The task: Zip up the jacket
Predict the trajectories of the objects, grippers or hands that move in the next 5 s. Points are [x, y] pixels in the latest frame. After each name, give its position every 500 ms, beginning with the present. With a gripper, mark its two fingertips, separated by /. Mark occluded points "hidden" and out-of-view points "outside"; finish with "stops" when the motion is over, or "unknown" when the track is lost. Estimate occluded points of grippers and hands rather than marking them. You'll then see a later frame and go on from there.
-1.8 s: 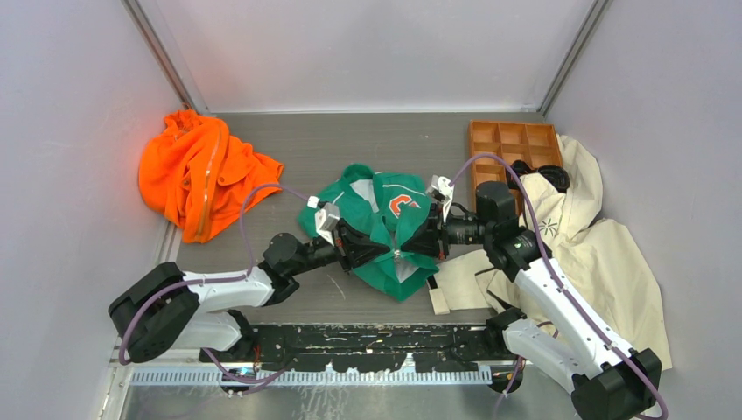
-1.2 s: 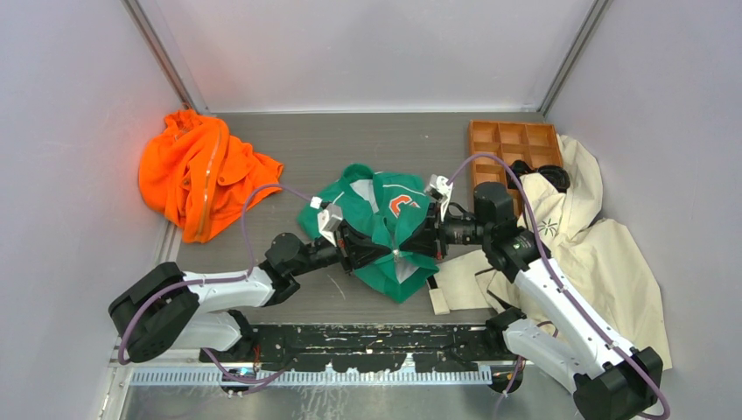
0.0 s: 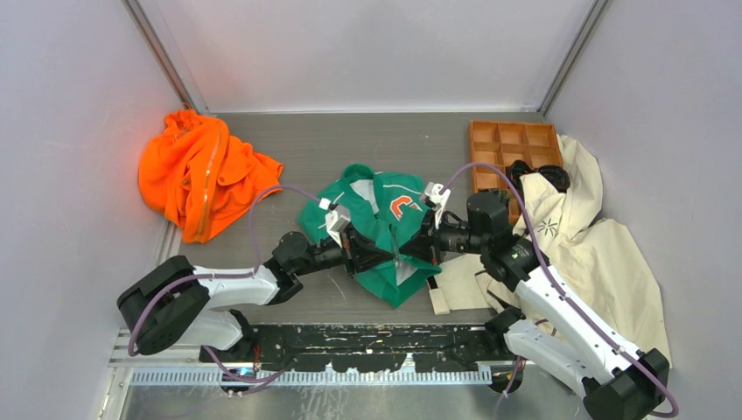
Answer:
robot's left gripper: [393, 253]/[393, 254] [396, 255]/[396, 256] [397, 255]/[397, 256] [399, 257]/[400, 257] [398, 252]/[398, 252] [398, 255]/[398, 256] [401, 260]/[401, 260] [404, 264]/[404, 264] stops
robot's right gripper: [401, 248]/[401, 247] [400, 251]/[400, 251] [400, 250]/[400, 250] [404, 249]/[404, 249] [405, 246]/[405, 245] [405, 252]/[405, 251] [408, 255]/[408, 255] [411, 262]/[412, 257] [417, 268]/[422, 249] [423, 287]/[421, 263] [415, 294]/[407, 279]

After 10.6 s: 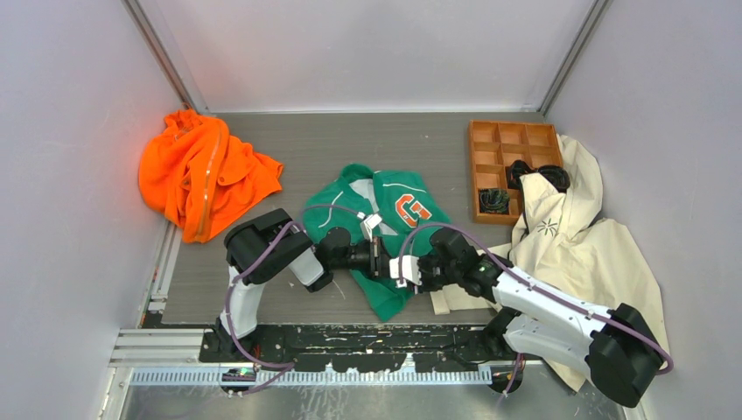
robot's right gripper: [409, 283]/[408, 273] [410, 283]/[409, 275] [413, 284]/[410, 270] [416, 303]/[410, 282] [409, 292]/[404, 277] [406, 290]/[403, 283] [408, 284]/[407, 280] stops

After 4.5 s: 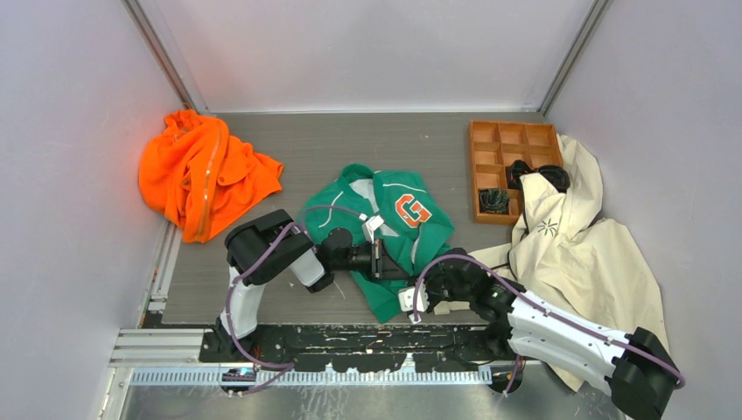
robot's right gripper: [407, 283]/[406, 280] [404, 283]/[404, 283] [410, 280]/[410, 280] [409, 278]/[409, 278] [409, 278]/[409, 277] [411, 276]/[410, 275] [411, 275]/[411, 273] [412, 272]/[412, 272] [411, 270]/[411, 269] [413, 265]/[413, 265] [410, 262]/[410, 262]

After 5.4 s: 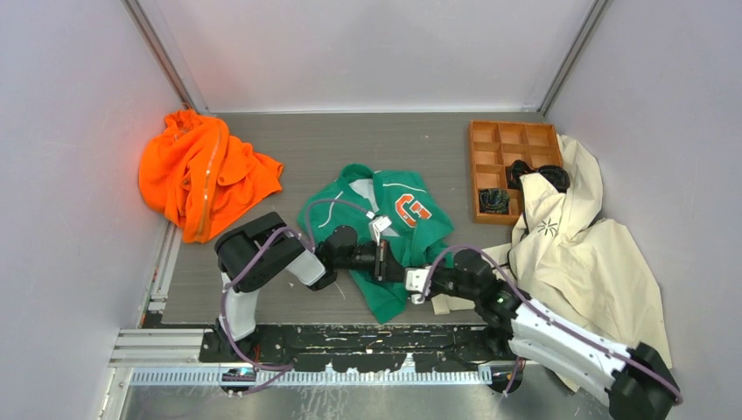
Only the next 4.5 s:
robot's left gripper: [412, 279]/[412, 280] [414, 272]/[415, 272] [411, 282]/[411, 282] [413, 277]/[414, 278] [400, 290]/[401, 290] [375, 272]/[384, 280] [356, 252]/[371, 256] [383, 248]/[398, 253] [404, 234]/[405, 234] [389, 261]/[389, 261]
robot's right gripper: [406, 269]/[406, 269] [414, 257]/[414, 257] [404, 259]/[404, 258] [409, 231]/[409, 231] [399, 194]/[400, 194] [397, 193]/[397, 193] [400, 201]/[400, 201] [399, 200]/[399, 200] [398, 198]/[398, 198] [391, 155]/[391, 155]

